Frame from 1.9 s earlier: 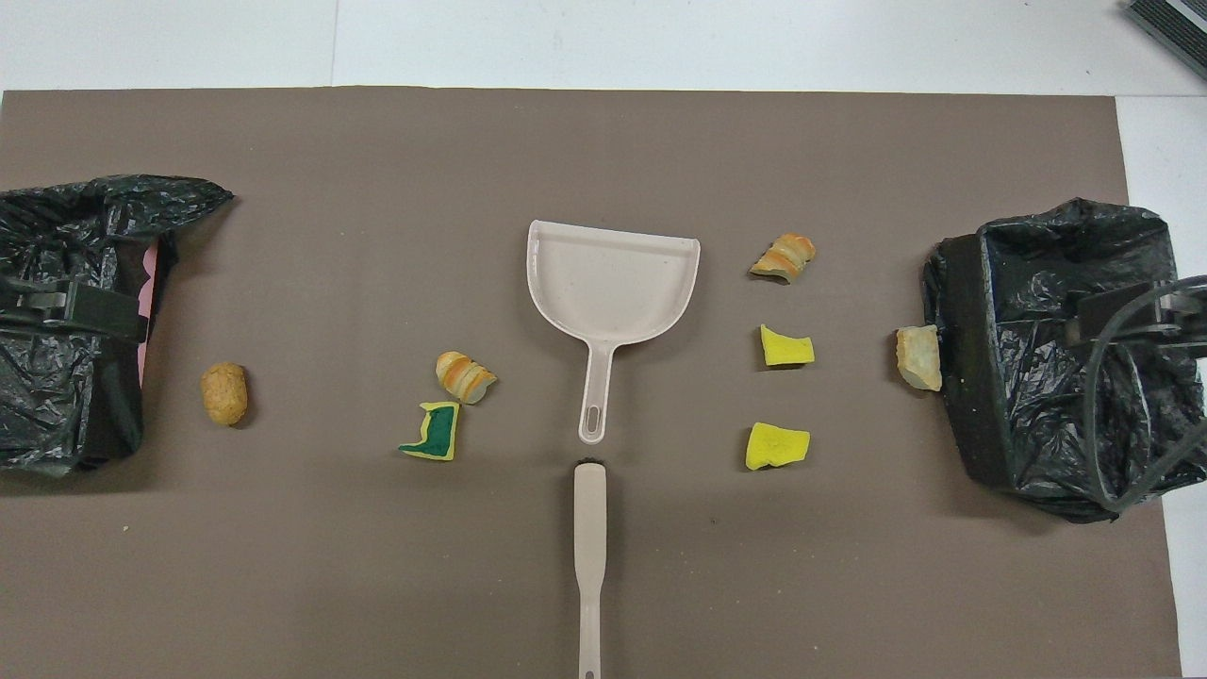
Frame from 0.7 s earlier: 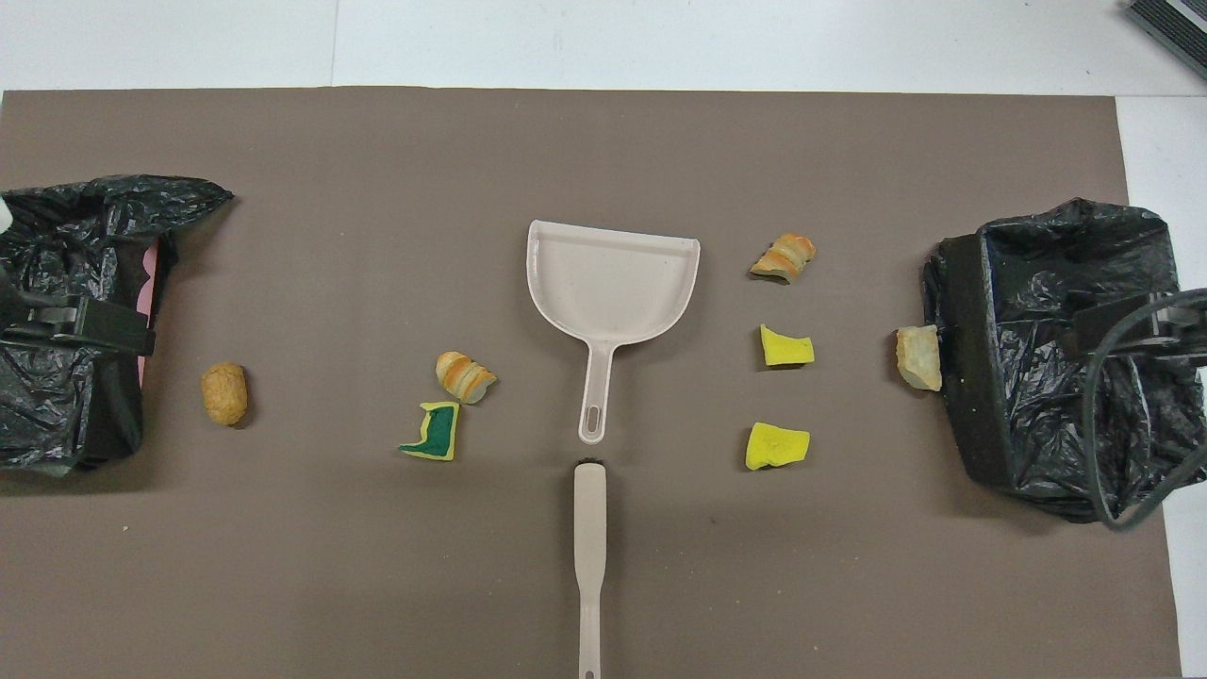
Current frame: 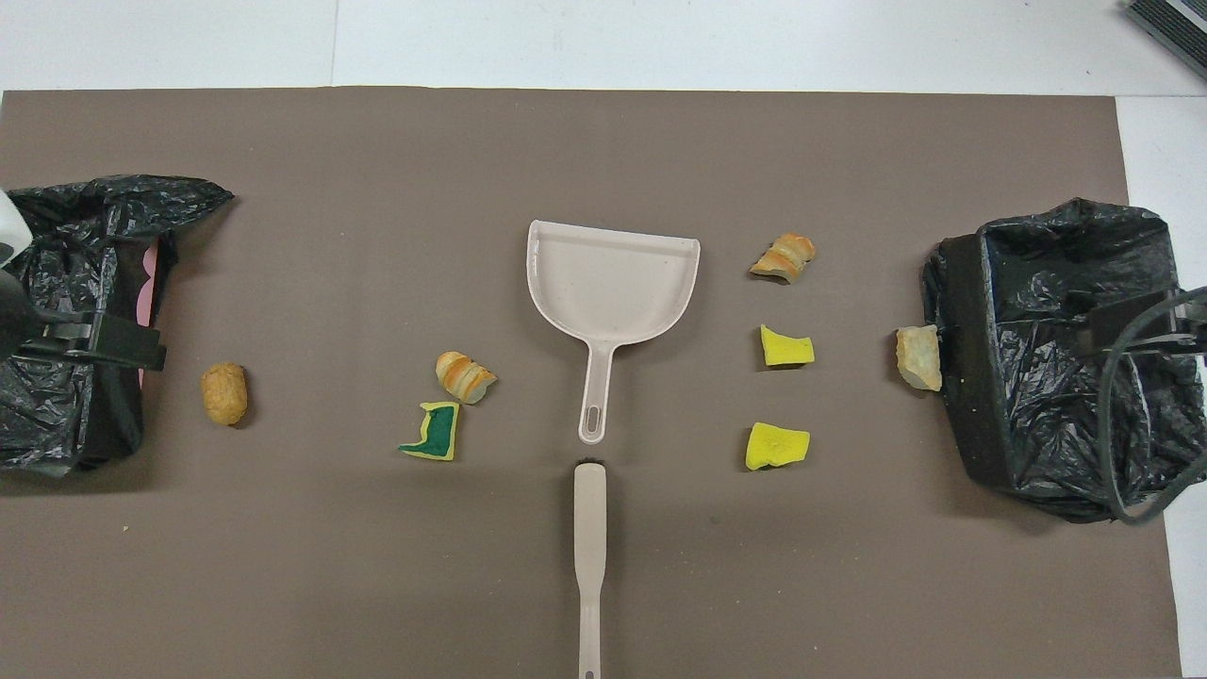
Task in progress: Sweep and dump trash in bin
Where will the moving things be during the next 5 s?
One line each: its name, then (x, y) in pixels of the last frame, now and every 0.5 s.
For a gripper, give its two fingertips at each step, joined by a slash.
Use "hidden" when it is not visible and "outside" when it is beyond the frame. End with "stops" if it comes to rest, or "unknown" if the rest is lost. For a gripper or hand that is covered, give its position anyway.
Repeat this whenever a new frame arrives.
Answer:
beige dustpan: (609, 298) (609, 298) (609, 298) (609, 298) (609, 298) (609, 298) (609, 298) (609, 298) (609, 298) (607, 298) (587, 243)
beige hand brush: (590, 566) (590, 566) (590, 566) (590, 566) (590, 566) (590, 566) (589, 566) (573, 565) (534, 560) (459, 502) (399, 481)
robot's left gripper: (153, 356)/(47, 352) (250, 383)/(149, 373) (387, 420)/(297, 407) (514, 511)/(430, 495) (598, 599)/(520, 584) (619, 629)/(547, 617) (605, 623)/(558, 616) (587, 615)/(568, 614) (548, 582)/(528, 583) (470, 538)/(450, 538) (415, 521)/(393, 522)
robot's right gripper: (1205, 352)/(1089, 345) outside/(1096, 326) (1154, 315)/(1046, 310) (993, 284)/(894, 274) (785, 276)/(698, 259) (681, 306)/(601, 294) (648, 351)/(576, 342) (632, 385)/(562, 379) (623, 399)/(573, 395) (610, 398)/(587, 397) (651, 349)/(628, 357)

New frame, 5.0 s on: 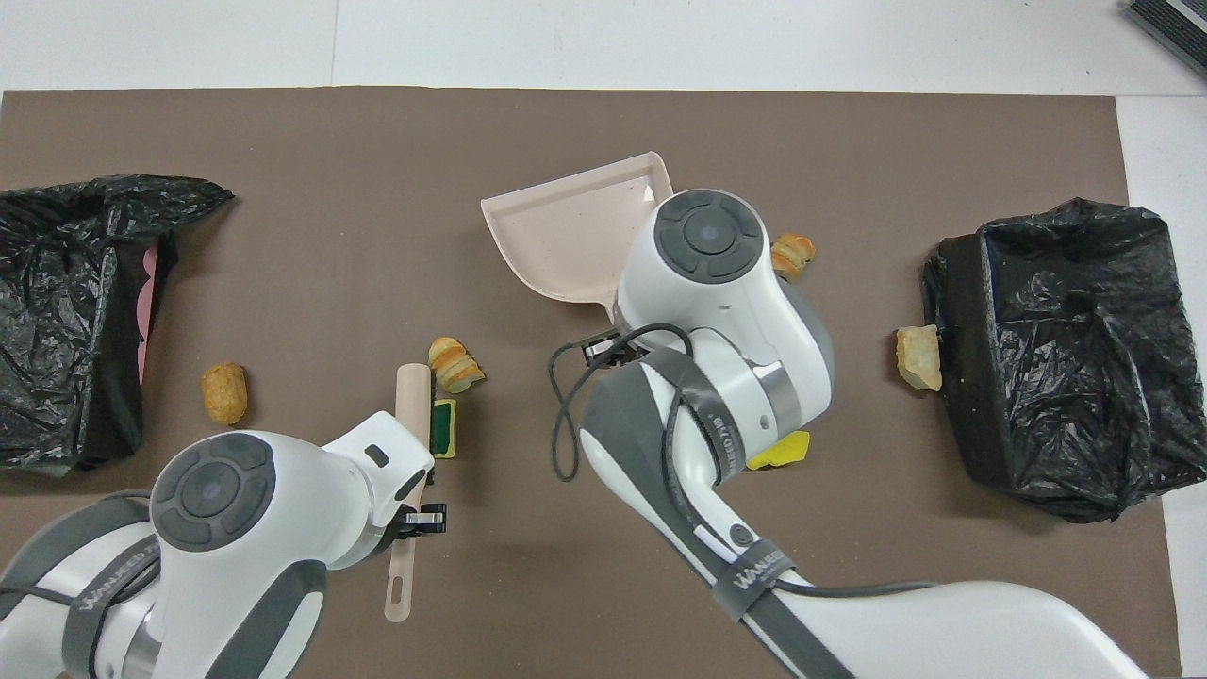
beige dustpan: (586, 241) (602, 268) (620, 322) (628, 365) (625, 370) (627, 355) (628, 352) (632, 347) (639, 328) (645, 290) (741, 266)
beige hand brush: (405, 483) (277, 437) (201, 437) (209, 439) (332, 442) (433, 448) (521, 436) (591, 418) (561, 409) (528, 446) (556, 522)
brown nugget: (224, 392) hidden hidden (270, 389) (377, 382) (461, 379) (542, 362) (610, 340) (602, 319) (614, 281) (713, 254)
striped croissant piece: (455, 364) (455, 364) (455, 364) (455, 364) (455, 364) (495, 361) (570, 343) (633, 314) (644, 297) (656, 262) (752, 237)
green and yellow sponge piece: (434, 432) (434, 432) (434, 432) (434, 432) (437, 433) (489, 428) (590, 395) (654, 365) (656, 353) (663, 325) (759, 307)
robot's left gripper: (418, 522)/(397, 523) (292, 476)/(270, 481) (164, 465)/(141, 471) (215, 476)/(194, 479) (343, 479)/(324, 481) (459, 483)/(441, 488) (545, 471)/(527, 477) (618, 448)/(600, 454) (565, 428)/(548, 434) (515, 458)/(495, 462) (573, 567)/(552, 571)
robot's right gripper: (645, 350)/(622, 358) (715, 331)/(701, 351) (743, 303)/(746, 328) (741, 315)/(749, 338) (735, 314)/(742, 337) (738, 315)/(742, 338) (739, 314)/(743, 337) (743, 312)/(747, 334) (751, 305)/(753, 328) (751, 288)/(751, 311) (875, 255)/(874, 280)

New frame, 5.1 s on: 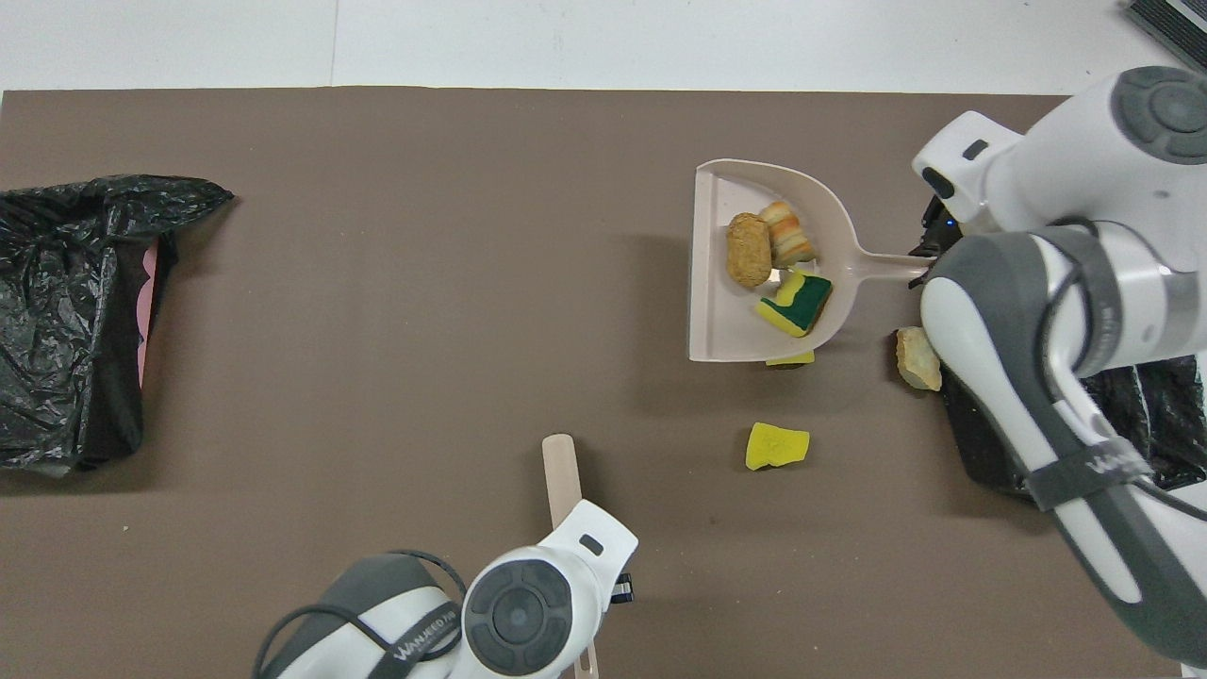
beige dustpan: (777, 262) (971, 280) (1136, 328) (1167, 355) (1145, 356) (1158, 350) (1171, 344) (1162, 324) (1090, 268) (987, 213) (802, 167)
brown nugget: (749, 249) (935, 267) (1107, 313) (1136, 339) (1018, 356) (1018, 356) (1018, 356) (1018, 356) hidden hidden (1018, 356)
striped croissant piece: (786, 232) (973, 244) (1143, 285) (1174, 313) (1062, 328) (1058, 337) (1055, 346) (1052, 353) hidden hidden (1052, 353)
green and yellow sponge piece: (794, 304) (982, 323) (1160, 364) (1188, 389) (1126, 390) (1115, 393) (1105, 396) (1098, 398) hidden hidden (1096, 392)
robot's left gripper: (591, 591)/(571, 594) (613, 593)/(563, 603) (551, 449)/(478, 473) (430, 350)/(351, 373) (287, 330)/(197, 340) (196, 340)/(100, 342) (174, 326)/(77, 331) stops
robot's right gripper: (924, 258)/(925, 284) (1132, 275)/(1134, 304) outside outside outside outside outside outside outside (1176, 225)/(1163, 259) (929, 266)/(904, 287)

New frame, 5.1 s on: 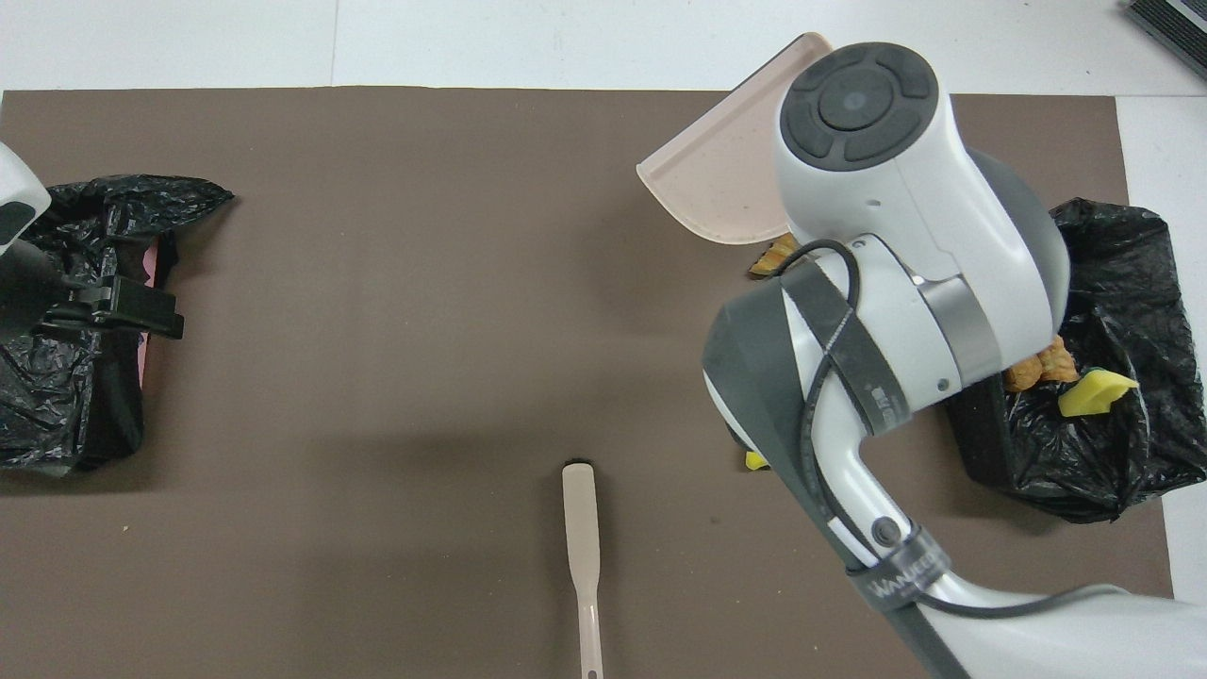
beige dustpan: (754, 155) (651, 198) (602, 246) (579, 268) (572, 278) stops
robot's left gripper: (172, 325)/(75, 330) (172, 325)/(75, 330) (172, 325)/(75, 330) (174, 325)/(77, 329) (209, 309)/(113, 308) (268, 271)/(177, 266) (400, 266)/(317, 262) (528, 291)/(452, 291) (588, 333)/(517, 338) (602, 353)/(539, 358) (590, 359)/(548, 362)
robot's right gripper: (868, 266)/(842, 284) (702, 306)/(676, 310) (608, 352)/(583, 352) (584, 359)/(560, 359) (588, 365)/(559, 366) (625, 334)/(563, 334) (702, 397)/(614, 396) (708, 447)/(618, 452) (692, 582)/(609, 594) (653, 624)/(576, 634) (629, 643)/(558, 648)

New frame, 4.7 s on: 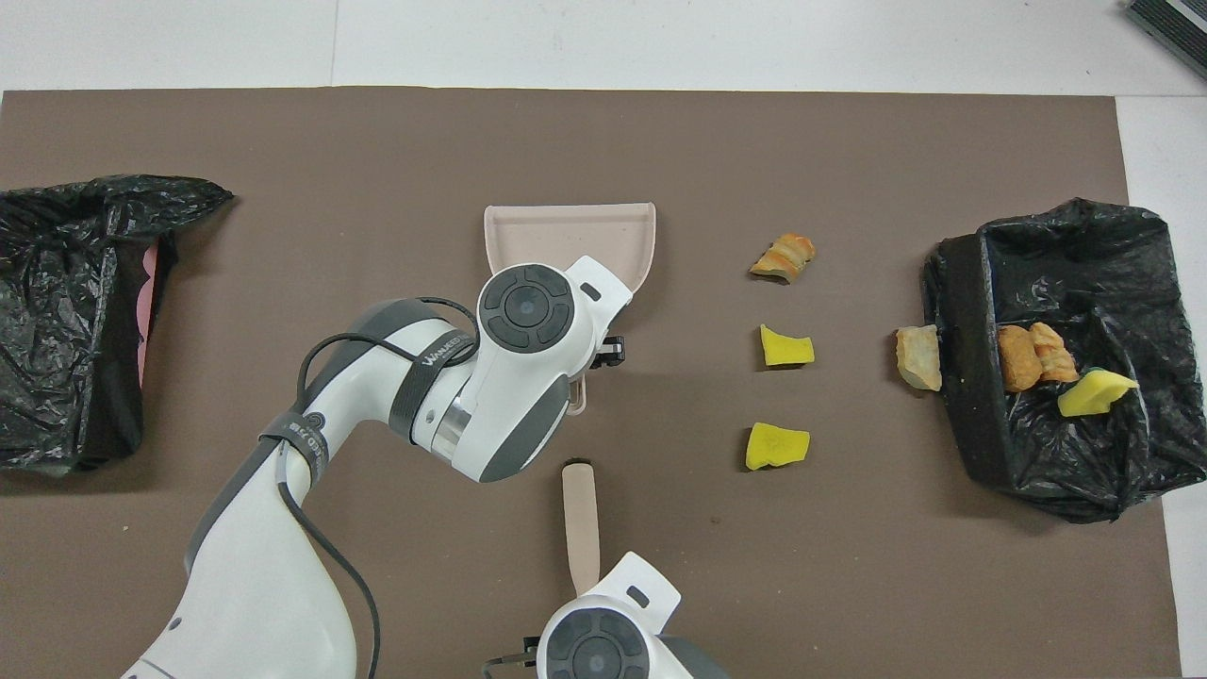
beige dustpan: (571, 279) (571, 279) (562, 275) (528, 235) (530, 261) (532, 303) (552, 352) (565, 373) stops
beige hand brush: (583, 566) (583, 566) (595, 564) (678, 541) (822, 485) (919, 426) (954, 389) (947, 387) (888, 400) (882, 382) (889, 370)
pale bread chunk with striped crust: (918, 356) (918, 356) (918, 356) (918, 356) (918, 356) hidden (918, 356) (915, 356) hidden hidden (843, 366)
robot's left gripper: (597, 357)/(543, 361) (590, 356)/(552, 359) (579, 353)/(556, 355) (508, 318)/(484, 313) (457, 334)/(440, 319) (428, 338)/(421, 316) (443, 369)/(441, 346) (460, 395)/(457, 371) (460, 399)/(455, 376) (460, 406)/(455, 383) (463, 412)/(456, 389)
robot's right gripper: (633, 636)/(559, 643) (622, 643)/(566, 647) (605, 641)/(585, 640) (676, 616)/(654, 612) (821, 559)/(798, 553) (941, 488)/(917, 488) (987, 449)/(964, 451) (975, 444)/(952, 447) (916, 457)/(895, 459) (844, 472)/(823, 474) (928, 431)/(903, 432)

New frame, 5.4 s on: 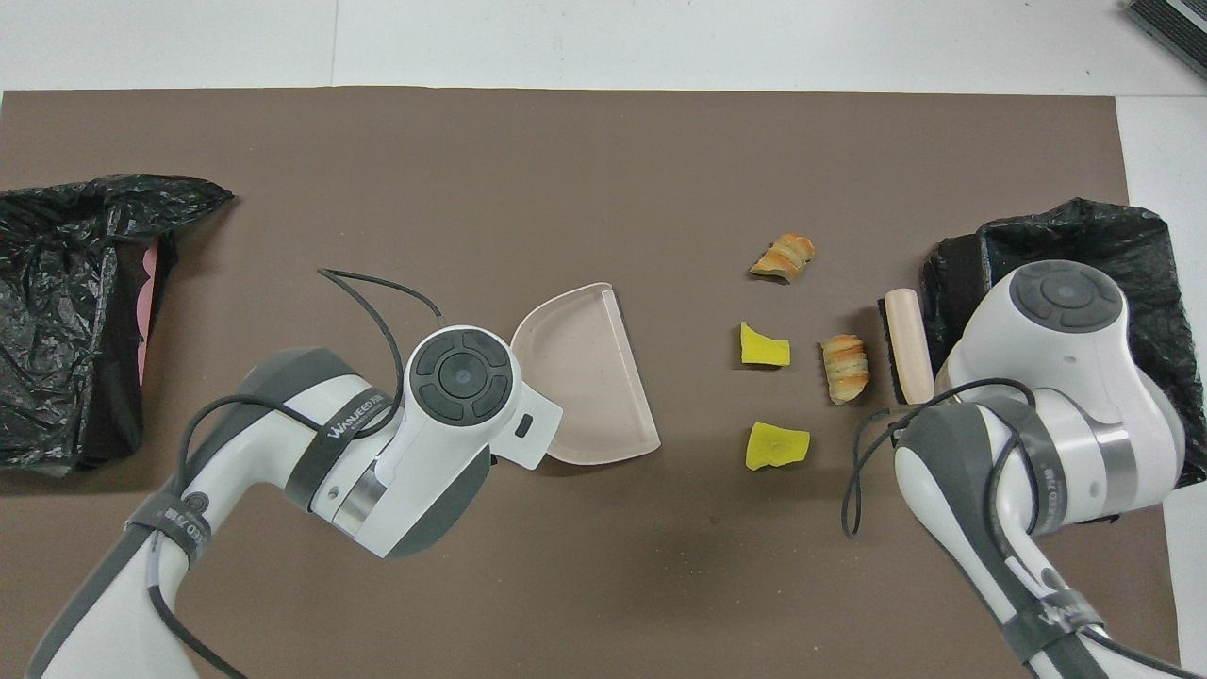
beige dustpan: (575, 383) (582, 392) (585, 396) (585, 398) (575, 406) (553, 407) (533, 396) (542, 379) (553, 377) (562, 375) (568, 377)
beige hand brush: (917, 396) (822, 424) (727, 444) (679, 443) (753, 377) (823, 296) (835, 246) (770, 283) (676, 335) (655, 360) (681, 379)
striped croissant piece: (783, 257) (783, 257) (783, 257) (783, 257) (783, 257) (783, 257) (776, 262) (731, 294) (642, 354) (621, 393) (628, 396)
yellow sponge piece: (762, 347) (723, 344) (656, 346) (617, 349) (611, 361) (592, 363) (567, 352) (567, 330) (578, 328) (588, 326) (596, 330)
yellow sponge piece: (775, 445) (770, 449) (706, 485) (675, 507) stops
pale bread chunk with striped crust: (843, 366) (766, 389) (652, 422) (599, 430) (584, 432) (561, 434) (542, 424) (556, 405) (568, 404) (575, 402) (579, 405)
robot's left gripper: (473, 421)/(466, 398) (481, 433)/(475, 411) (483, 439)/(476, 416) (484, 437)/(478, 414) (478, 432)/(474, 409) (433, 421)/(433, 397) (426, 426)/(420, 403) (442, 426)/(433, 404) (456, 427)/(447, 405) (464, 422)/(456, 401) (457, 413)/(452, 390)
robot's right gripper: (944, 459)/(922, 460) (853, 486)/(833, 491) (748, 508)/(730, 514) (716, 514)/(697, 522) (777, 447)/(757, 453) (870, 333)/(850, 339) (880, 293)/(862, 300) (803, 337)/(786, 343) (697, 396)/(679, 400) (680, 425)/(661, 428) (725, 473)/(702, 474)

